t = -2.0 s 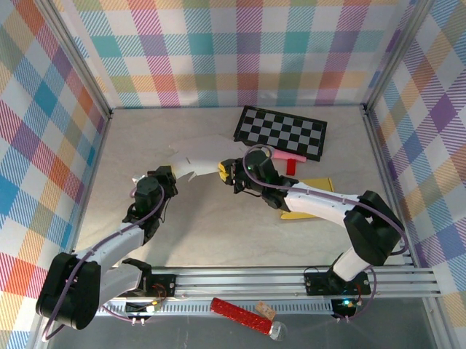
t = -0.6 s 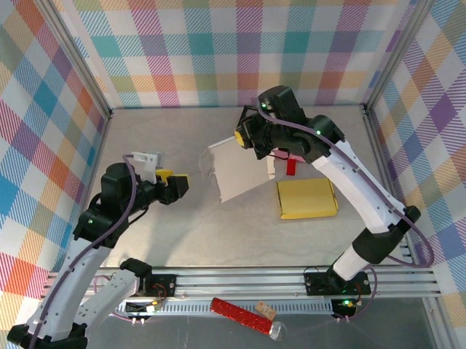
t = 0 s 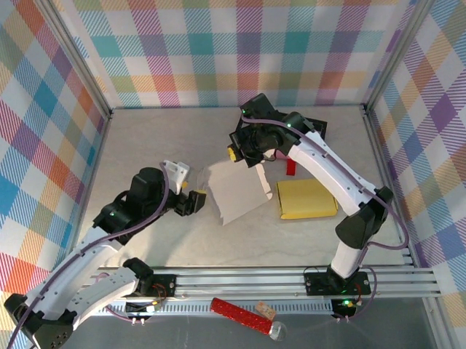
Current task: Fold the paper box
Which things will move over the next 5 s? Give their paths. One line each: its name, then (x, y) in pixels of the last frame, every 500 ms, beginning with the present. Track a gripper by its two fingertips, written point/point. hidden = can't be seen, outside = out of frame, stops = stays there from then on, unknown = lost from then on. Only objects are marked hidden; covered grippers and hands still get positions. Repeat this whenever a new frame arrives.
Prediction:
white paper box: (235, 187) (237, 195) (231, 193) (226, 188) stops
robot's left gripper: (188, 183)/(204, 193) (187, 181)/(204, 189) (166, 181)/(186, 181) (156, 186)/(169, 176) (165, 191)/(167, 189) (173, 199)/(179, 197) (180, 200)/(188, 201) (183, 197)/(189, 197) (186, 193)/(193, 195) (187, 192)/(195, 194) (187, 187)/(193, 188)
robot's right gripper: (231, 155)/(231, 155) (227, 160)/(228, 161) (218, 159)/(219, 160) (211, 159)/(211, 160) (208, 161)/(208, 162) (207, 163)/(207, 163) (207, 164)/(207, 165) (207, 164)/(207, 165) (206, 163)/(206, 163) stops

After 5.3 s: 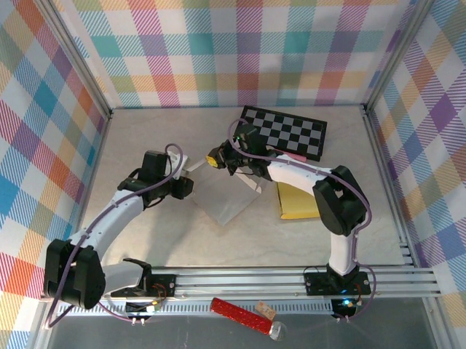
white paper box: (224, 184) (227, 186) (231, 186) (233, 185) (234, 183) (234, 183) (235, 183) (237, 183) (237, 182) (234, 181) (231, 174)
robot's left gripper: (185, 183)/(191, 185) (189, 186)/(194, 188) (193, 192)/(198, 194) (196, 194)/(201, 195) (198, 193)/(202, 193) (200, 191)/(203, 191) (201, 189)/(205, 189) (202, 188)/(205, 188) (203, 187)/(203, 187) (198, 180)/(198, 180) (192, 171)/(192, 171)
robot's right gripper: (206, 159)/(207, 159) (207, 159)/(208, 159) (207, 160)/(207, 160) (209, 161)/(209, 162) (212, 162)/(212, 163) (212, 161)/(212, 162) (214, 162)/(214, 162) (216, 162)/(216, 162) (217, 160)/(217, 161) (214, 160)/(218, 168) (233, 142)/(241, 157)

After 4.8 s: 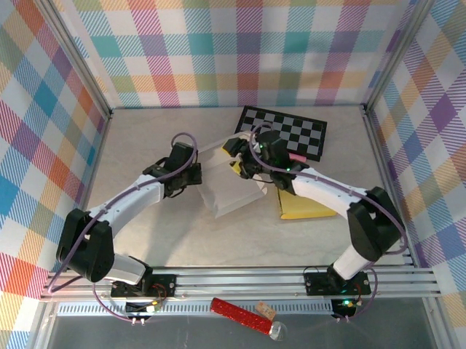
white paper box: (231, 174) (233, 174) (234, 176) (236, 179) (238, 179) (240, 167) (243, 159) (244, 156) (245, 157) (244, 160) (244, 164)
robot's left gripper: (193, 173)/(193, 173) (195, 166)/(195, 166) (199, 174)/(199, 174) (199, 175)/(199, 175) (200, 174)/(200, 174) (200, 169)/(200, 169) (210, 165)/(210, 165) stops
robot's right gripper: (224, 148)/(231, 162) (256, 134)/(265, 141) (253, 138)/(263, 143) (251, 138)/(261, 142) (245, 140)/(255, 145) (270, 116)/(280, 121) (283, 126)/(287, 130) (279, 123)/(281, 126) (274, 123)/(276, 126) (267, 127)/(269, 130) (265, 132)/(268, 134)

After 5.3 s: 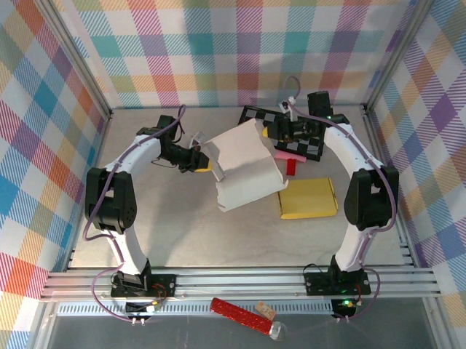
white paper box: (244, 166) (244, 163) (244, 161) (244, 160) (244, 158) (244, 159) (244, 157) (243, 151) (244, 153) (243, 157) (242, 162)
robot's right gripper: (262, 135)/(266, 136) (261, 137)/(266, 137) (270, 137)/(273, 139) (272, 140)/(275, 142) (267, 140)/(271, 141) (266, 138)/(270, 139) (275, 145)/(279, 147) (272, 138)/(274, 139) (269, 141)/(272, 141) (266, 141)/(270, 141) (264, 147)/(269, 147)

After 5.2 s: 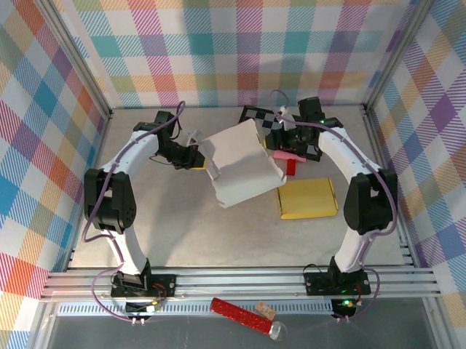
white paper box: (242, 164) (240, 167) (240, 167) (240, 167) (240, 168) (238, 170) (234, 179) (230, 184) stops
robot's left gripper: (206, 167)/(206, 167) (204, 168)/(204, 168) (204, 169)/(204, 169) (204, 170)/(204, 170) (204, 171)/(204, 171) (204, 172)/(204, 172) (198, 180)/(198, 180) (198, 179)/(198, 179) (195, 176)/(195, 177) stops
robot's right gripper: (264, 145)/(270, 144) (264, 144)/(270, 143) (263, 147)/(269, 146) (257, 148)/(262, 147) (254, 150)/(259, 149) (253, 149)/(258, 147) (251, 166)/(256, 164) (250, 169)/(255, 167) (250, 163)/(254, 161) (248, 161)/(251, 159) (244, 161)/(249, 157)

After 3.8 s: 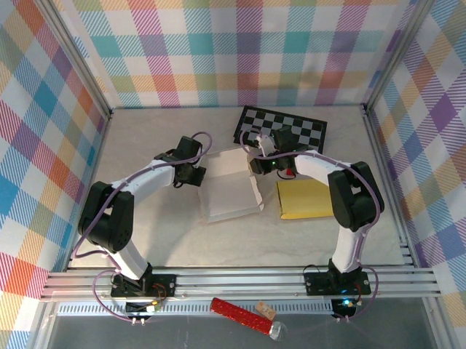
robot's right gripper: (251, 167)/(255, 164) (248, 163)/(252, 160) (245, 162)/(249, 159) (244, 159)/(248, 156) (243, 161)/(248, 157) (247, 159)/(252, 155) (249, 168)/(255, 162) (244, 169)/(249, 163) (241, 167)/(245, 163) (241, 161)/(242, 160) (240, 159)/(240, 159)

